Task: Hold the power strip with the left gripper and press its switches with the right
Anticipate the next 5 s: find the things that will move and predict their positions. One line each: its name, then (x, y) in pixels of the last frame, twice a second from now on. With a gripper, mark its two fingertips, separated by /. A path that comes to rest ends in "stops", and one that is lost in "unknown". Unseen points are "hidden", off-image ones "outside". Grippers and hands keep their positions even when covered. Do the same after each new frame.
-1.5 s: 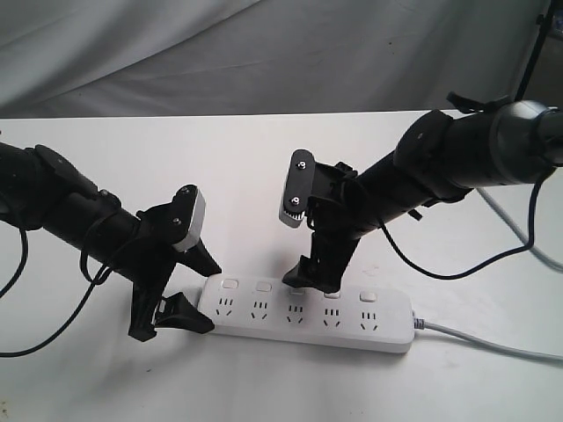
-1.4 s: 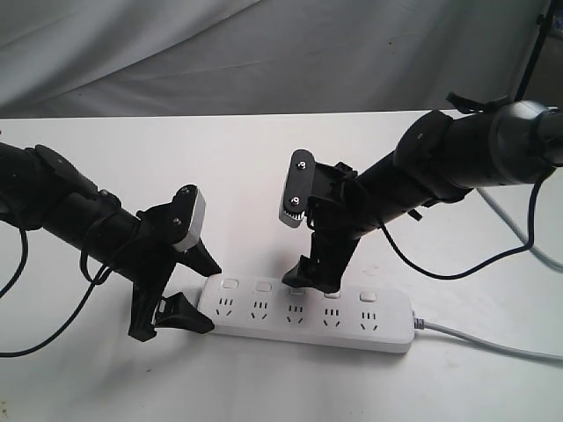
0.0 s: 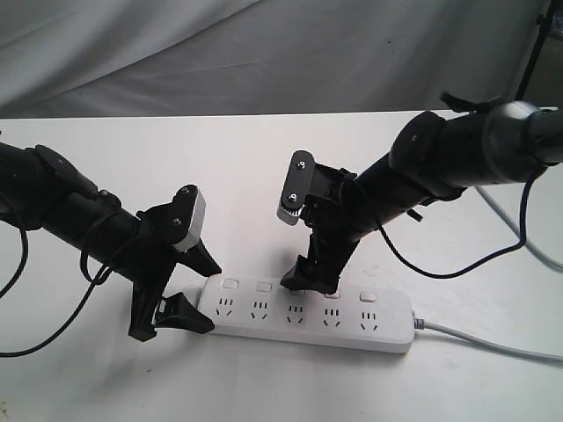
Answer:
robot's right gripper: (285, 293)/(301, 230) (285, 278)/(297, 209) (294, 276)/(305, 206) (322, 277)/(333, 211) (317, 280)/(325, 212) (319, 289)/(329, 224) (323, 290)/(335, 225) (324, 290)/(335, 225) (324, 300)/(335, 236) (319, 275)/(331, 209) (323, 264)/(339, 198)

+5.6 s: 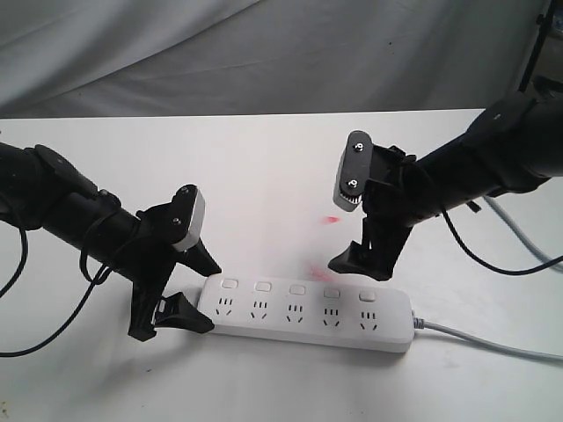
robot's right gripper: (328, 270)/(342, 204) (350, 280)/(352, 213) (349, 295)/(349, 229) (352, 293)/(355, 228) (353, 300)/(356, 237) (355, 295)/(361, 232) (358, 297)/(362, 234) (353, 303)/(357, 242) (350, 281)/(353, 215) (341, 260)/(344, 190) (314, 206)/(339, 149)

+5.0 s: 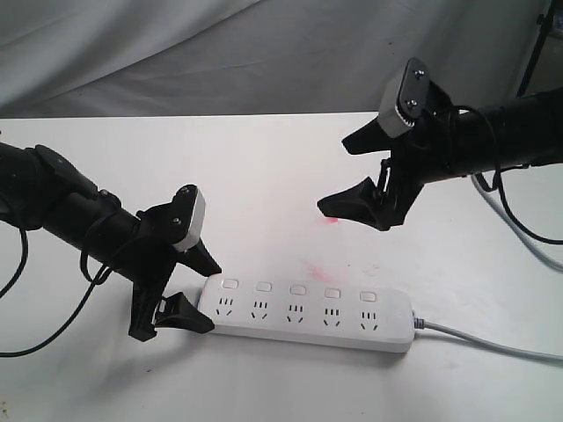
robot's right gripper: (314, 206)/(339, 149) (307, 203)/(332, 147) (314, 179)/(317, 171) (296, 187)/(296, 187) (296, 188)/(296, 188) (296, 182)/(296, 182) outside outside outside outside outside

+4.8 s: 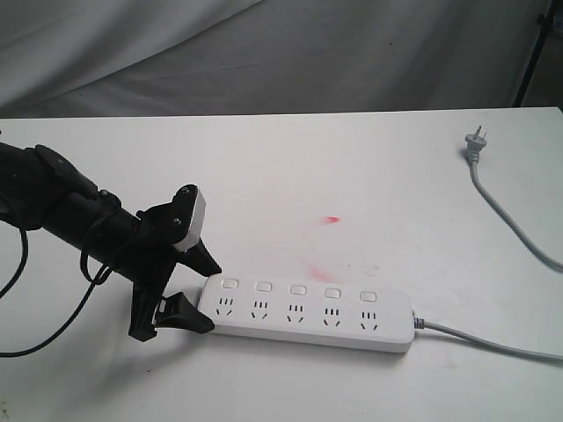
white power strip: (306, 314) (306, 314) (306, 314) (306, 314) (306, 314) (306, 314) (306, 314) (307, 315) (308, 315) (311, 311) (315, 304)
robot's left gripper: (224, 282)/(215, 332) (224, 282)/(215, 332) (224, 282)/(215, 332) (224, 282)/(215, 332) (224, 282)/(215, 332) (224, 282)/(215, 332) (224, 282)/(215, 332) (224, 283)/(216, 333) (225, 283)/(216, 333) (228, 279)/(224, 327) (234, 263)/(238, 317)

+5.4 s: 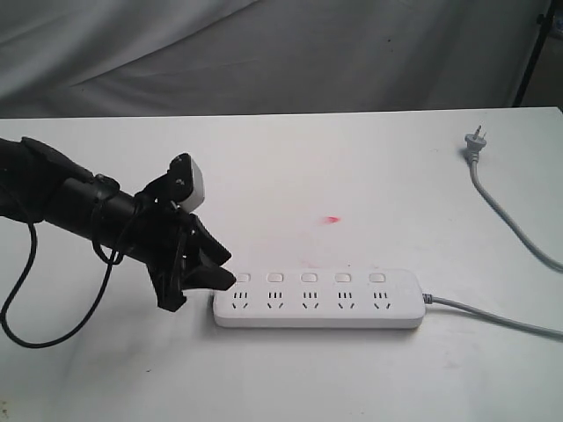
robot's left gripper: (234, 265)/(238, 288) (217, 148)/(217, 148) outside outside stops

